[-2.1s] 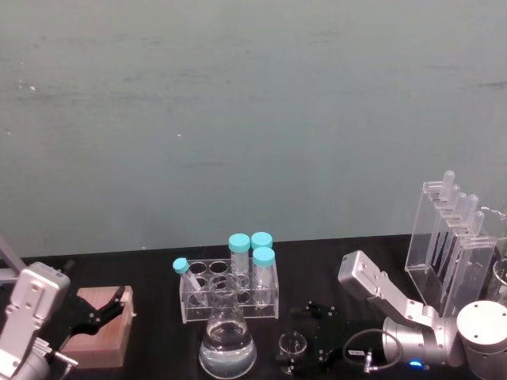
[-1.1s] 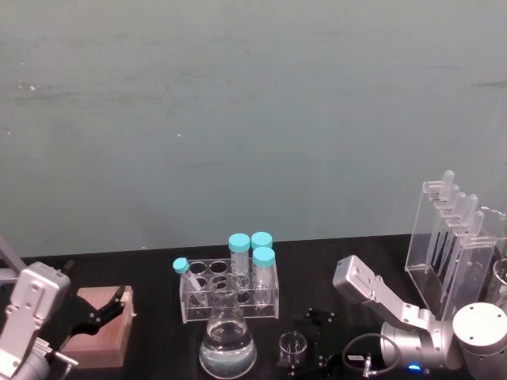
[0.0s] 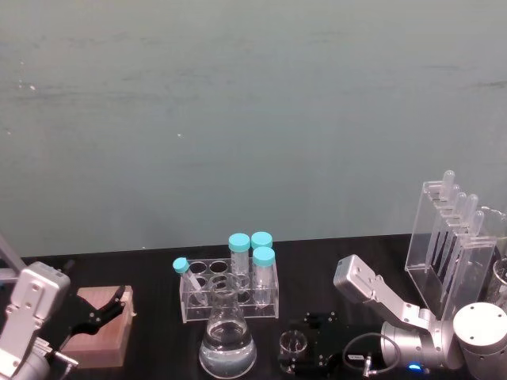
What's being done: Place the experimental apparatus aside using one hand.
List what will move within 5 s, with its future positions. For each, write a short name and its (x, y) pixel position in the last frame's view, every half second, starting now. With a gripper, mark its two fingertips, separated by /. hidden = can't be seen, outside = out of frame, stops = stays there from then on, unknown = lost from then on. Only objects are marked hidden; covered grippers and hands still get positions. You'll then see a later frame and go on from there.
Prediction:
small glass beaker: (292, 351) (292, 350) (294, 348) (300, 330) (310, 310) (323, 291) (334, 272) (340, 262) (347, 257) (354, 258) (365, 259)
right gripper: (290, 325)/(279, 360) (288, 327)/(279, 355) (288, 326)/(280, 355) (297, 308)/(287, 335) (309, 290)/(297, 314) (322, 271)/(309, 292) (335, 254)/(320, 272) (343, 245)/(325, 259) (352, 241)/(332, 253) (360, 242)/(339, 254) (372, 243)/(351, 255)

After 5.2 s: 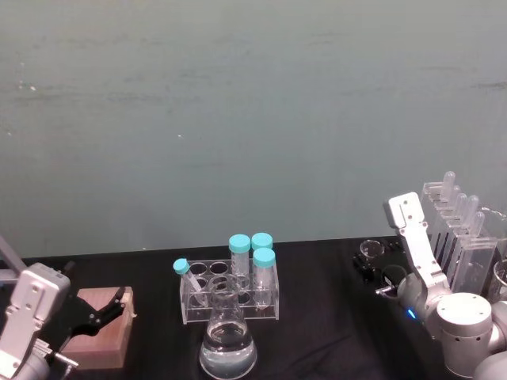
small glass beaker: (370, 260) (380, 264) (379, 264) (377, 264) (375, 264) (374, 264) (372, 269) (370, 273) stops
right gripper: (376, 244)/(356, 256) (387, 248)/(366, 260) (386, 249)/(365, 260) (384, 248)/(363, 260) (383, 248)/(361, 260) (382, 248)/(360, 260) (386, 245)/(357, 261) (391, 242)/(353, 261) (393, 239)/(352, 259) (391, 233)/(348, 254) (383, 223)/(340, 245)

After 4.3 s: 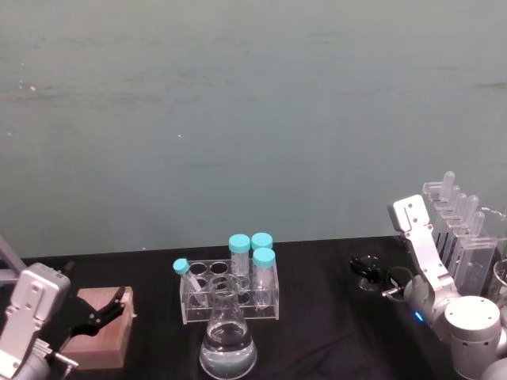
right gripper: (394, 237)/(352, 257) (386, 227)/(343, 248) (377, 222)/(336, 246) (362, 228)/(324, 255) (339, 239)/(304, 270) (317, 253)/(288, 290) (299, 261)/(273, 301) (283, 264)/(260, 306) (268, 267)/(248, 311) (255, 268)/(236, 312) (245, 267)/(227, 312)

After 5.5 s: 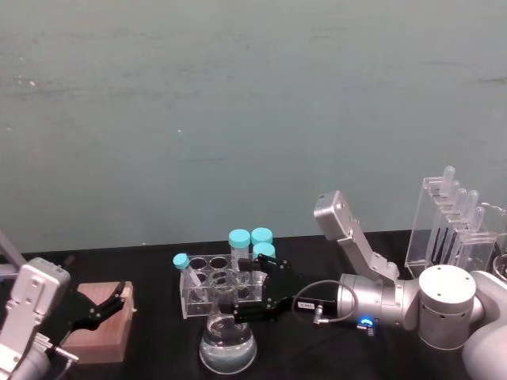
right gripper: (238, 264)/(219, 308) (235, 264)/(216, 306) (232, 267)/(214, 310) (229, 274)/(211, 318) (226, 277)/(208, 322) (223, 278)/(205, 323) (222, 277)/(205, 322) (223, 277)/(205, 321) (221, 279)/(206, 318) (220, 282)/(208, 313) (221, 282)/(210, 311)

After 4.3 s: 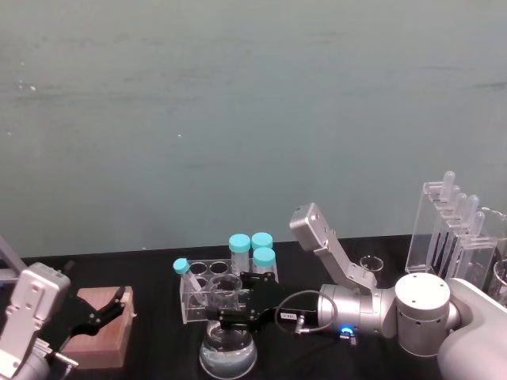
conical flask with clear liquid: (227, 332) (228, 332) (230, 331) (234, 328) (243, 323) (256, 320) (272, 320) (290, 317) (313, 312) (328, 306) (338, 306)
right gripper: (219, 282)/(207, 314) (221, 282)/(209, 312) (222, 282)/(211, 309) (227, 281)/(216, 305) (238, 275)/(226, 298) (253, 273)/(240, 293) (272, 271)/(257, 291) (294, 268)/(277, 287) (318, 263)/(300, 281) (333, 258)/(314, 275) (344, 258)/(325, 274)

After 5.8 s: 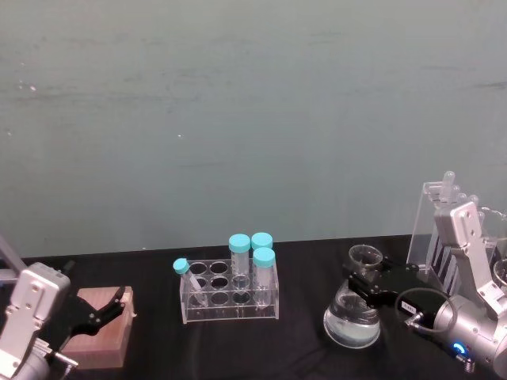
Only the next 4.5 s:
conical flask with clear liquid: (356, 302) (367, 302) (377, 303) (383, 302) (386, 302) stops
right gripper: (365, 254)/(344, 269) (374, 253)/(353, 268) (384, 255)/(361, 269) (391, 254)/(368, 268) (393, 255)/(370, 268) (395, 255)/(372, 269) (396, 256)/(373, 269) (396, 256)/(372, 269) (397, 256)/(372, 270) (400, 255)/(369, 272)

